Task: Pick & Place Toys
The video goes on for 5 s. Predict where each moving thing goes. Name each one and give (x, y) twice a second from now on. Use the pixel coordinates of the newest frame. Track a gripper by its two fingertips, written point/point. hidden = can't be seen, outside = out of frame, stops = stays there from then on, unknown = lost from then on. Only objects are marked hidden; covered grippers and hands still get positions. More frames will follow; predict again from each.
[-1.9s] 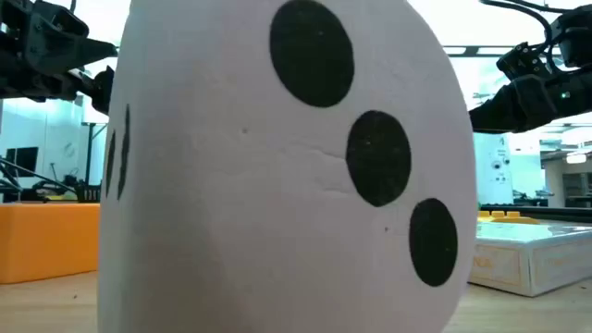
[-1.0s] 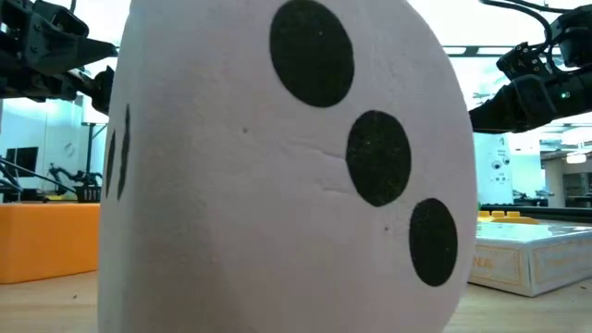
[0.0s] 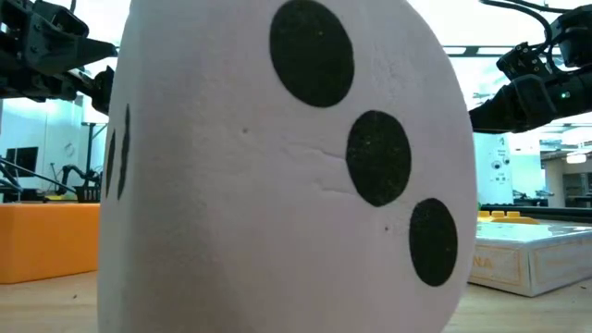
left gripper: (118, 51)/(153, 116) (118, 51)/(153, 116) (134, 52)/(155, 111) (143, 64)/(156, 111) (151, 76)/(157, 111) (154, 81)/(157, 111) (155, 83)/(157, 111) (155, 86)/(157, 111) (155, 88)/(157, 112) stops
right gripper: (444, 128)/(453, 131) (444, 128)/(453, 131) (444, 128)/(453, 131) (442, 105)/(449, 116) (440, 83)/(445, 100) (430, 92)/(441, 114) (419, 110)/(437, 135) (412, 131)/(438, 155) (414, 157)/(446, 172) (415, 183)/(453, 189) (421, 202)/(460, 202)

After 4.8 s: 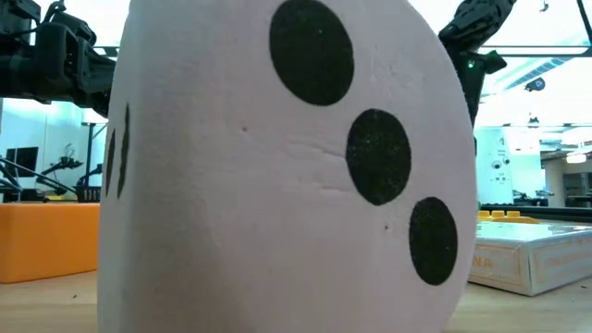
right gripper: (416, 199)/(458, 199) (428, 206)/(464, 206) (431, 201)/(461, 202) (423, 176)/(447, 180) (390, 140)/(410, 150) (373, 127)/(391, 136) (355, 117)/(374, 127) (346, 129)/(367, 137) (340, 146)/(362, 151) (336, 153)/(363, 159) (333, 153)/(365, 162)

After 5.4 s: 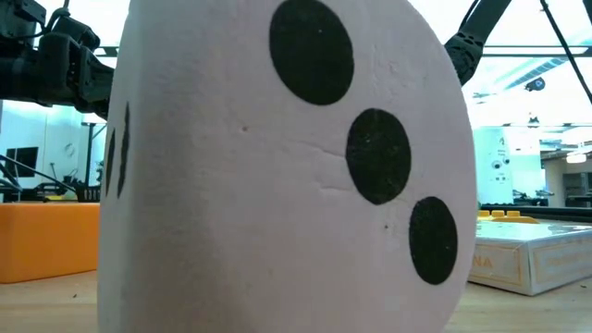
left gripper: (155, 100)/(157, 120) (149, 129)/(165, 133) (144, 157)/(174, 147) (134, 183)/(179, 162) (115, 199)/(175, 185) (115, 220)/(170, 207) (125, 231)/(162, 222) (133, 210)/(167, 201) (141, 188)/(172, 179) (158, 163)/(184, 155) (206, 123)/(224, 118)
right gripper: (333, 153)/(365, 162) (346, 134)/(374, 147) (359, 116)/(382, 132) (372, 105)/(390, 123) (379, 116)/(398, 134) stops

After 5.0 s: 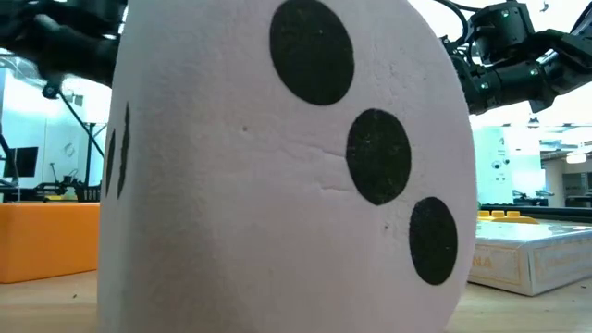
left gripper: (204, 125)/(222, 120) (221, 136)/(242, 131) (231, 151)/(254, 146) (229, 158)/(254, 154) (227, 166)/(254, 161) (219, 152)/(258, 147) (214, 150)/(257, 145) (208, 152)/(255, 148) (199, 153)/(250, 148) (177, 148)/(237, 148) (154, 183)/(219, 183)

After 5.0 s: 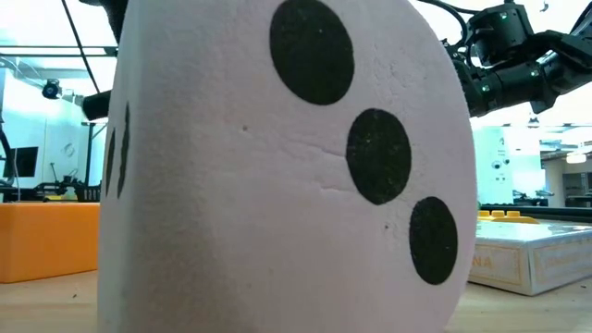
left gripper: (153, 185)/(217, 185) (139, 180)/(204, 180) (134, 217)/(194, 213) (134, 227)/(180, 222) (111, 211)/(157, 208) (108, 217)/(151, 214) (111, 220)/(153, 217) (119, 204)/(166, 198) (145, 163)/(188, 152) (176, 137)/(215, 121) (172, 148)/(219, 131)

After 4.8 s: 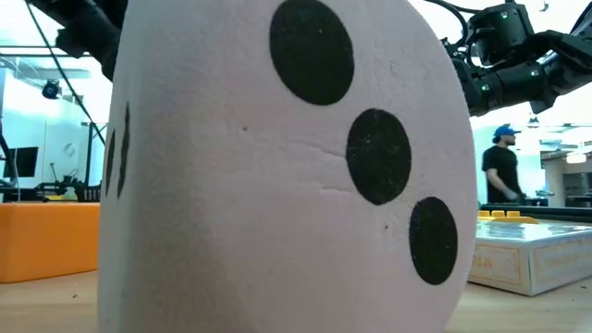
orange block: (54, 240) (54, 240) (54, 240) (54, 240) (54, 240) (54, 240) (54, 240) (55, 238) (59, 232) (74, 155) (89, 79)
left gripper: (176, 148)/(217, 130) (166, 148)/(222, 134) (157, 135)/(222, 128) (141, 134)/(185, 143) (118, 138)/(146, 156) (94, 158)/(92, 159) (88, 196)/(19, 192) (94, 212)/(25, 219) (92, 228)/(18, 222) (98, 151)/(40, 153) (103, 75)/(61, 83)

